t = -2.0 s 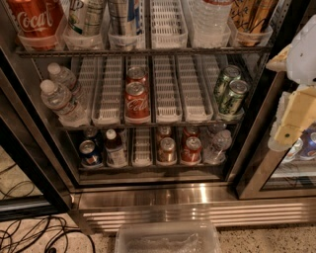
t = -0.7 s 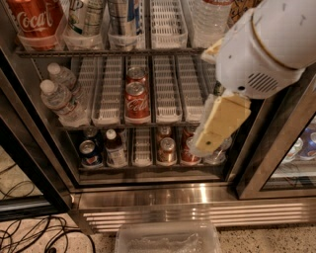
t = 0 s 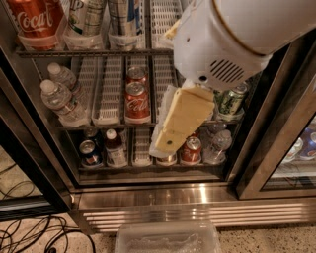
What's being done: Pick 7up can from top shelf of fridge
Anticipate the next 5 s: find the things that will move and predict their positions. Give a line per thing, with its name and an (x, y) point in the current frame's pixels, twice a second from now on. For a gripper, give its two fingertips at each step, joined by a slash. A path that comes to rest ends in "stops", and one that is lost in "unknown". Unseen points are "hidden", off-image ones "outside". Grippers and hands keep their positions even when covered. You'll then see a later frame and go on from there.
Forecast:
robot gripper with yellow fingers: (158, 155)/(162, 40) (155, 155)/(159, 39) (126, 150)/(138, 40) (94, 139)/(116, 30) (80, 130)/(109, 16) (67, 126)/(105, 17) (51, 121)/(106, 29) (53, 108)/(129, 31) (52, 98)/(138, 31) (49, 90)/(140, 29) (46, 82)/(142, 28)

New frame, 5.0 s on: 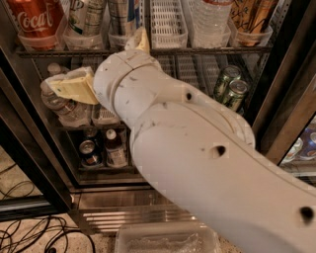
white and green 7up can: (85, 14) (85, 14) (85, 14) (85, 14) (85, 14) (86, 14) (86, 14) (86, 14) (86, 14) (82, 14) (73, 13)
robot gripper with yellow fingers: (46, 82)/(142, 28) (39, 76)/(130, 26) (33, 70)/(118, 24) (25, 62)/(109, 20) (16, 48)/(104, 13) (10, 36)/(102, 8) (11, 28)/(104, 5) (13, 26)/(105, 7) (21, 25)/(105, 10) (34, 23)/(103, 11) (47, 19)/(95, 10)

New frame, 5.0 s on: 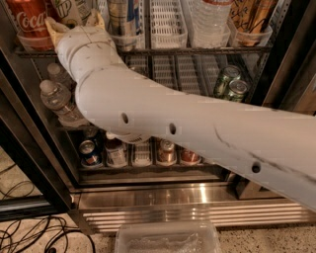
robot gripper with yellow fingers: (47, 19)/(95, 10) (21, 30)/(97, 10) (13, 33)/(104, 6) (13, 36)/(111, 4) (11, 43)/(110, 7) (10, 52)/(110, 12) (9, 59)/(111, 18) (14, 55)/(107, 12) (22, 48)/(101, 7) (24, 45)/(97, 6) (24, 40)/(97, 5)

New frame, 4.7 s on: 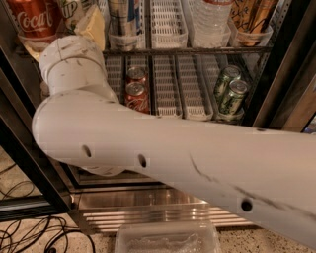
robot gripper with yellow fingers: (25, 44)/(95, 5) (24, 37)/(98, 4) (21, 31)/(99, 3) (21, 25)/(98, 1) (26, 22)/(96, 1) (33, 19)/(94, 2) (38, 19)/(97, 2) (44, 17)/(100, 2) (47, 15)/(101, 2) (49, 16)/(98, 3) (50, 15)/(96, 2)

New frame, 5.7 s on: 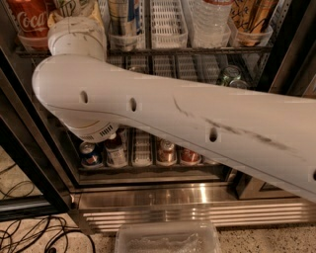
white and green 7up can: (76, 12) (75, 12) (74, 8) (72, 4) (74, 3) (79, 9) (79, 12) (78, 13) (73, 15) (67, 16) (65, 17)
robot gripper with yellow fingers: (52, 12)/(94, 1) (51, 12)/(94, 1) (49, 7)/(93, 0) (45, 1)/(92, 0) (46, 0)/(94, 0) (49, 2)/(101, 0) (50, 3)/(102, 0) (50, 3)/(99, 0) (45, 4)/(93, 0) (38, 4)/(85, 0) (35, 4)/(82, 0)

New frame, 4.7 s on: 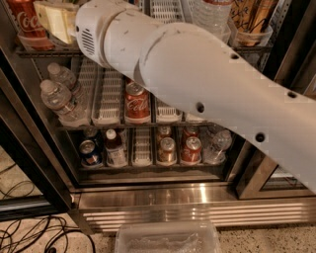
white and green 7up can: (65, 17) (61, 20) (50, 28) (34, 35) (19, 42) (28, 30) (57, 18) (101, 14) (144, 18) (168, 34) (183, 49)
robot gripper with yellow fingers: (35, 4)/(82, 0) (31, 9)/(79, 1) (20, 21)/(67, 5) (10, 38)/(50, 16) (0, 55)/(34, 27) (0, 32)/(40, 10) (24, 6)/(62, 0) (75, 5)/(101, 0) (121, 8)/(139, 0) (151, 24)/(163, 13) (167, 44)/(178, 29)

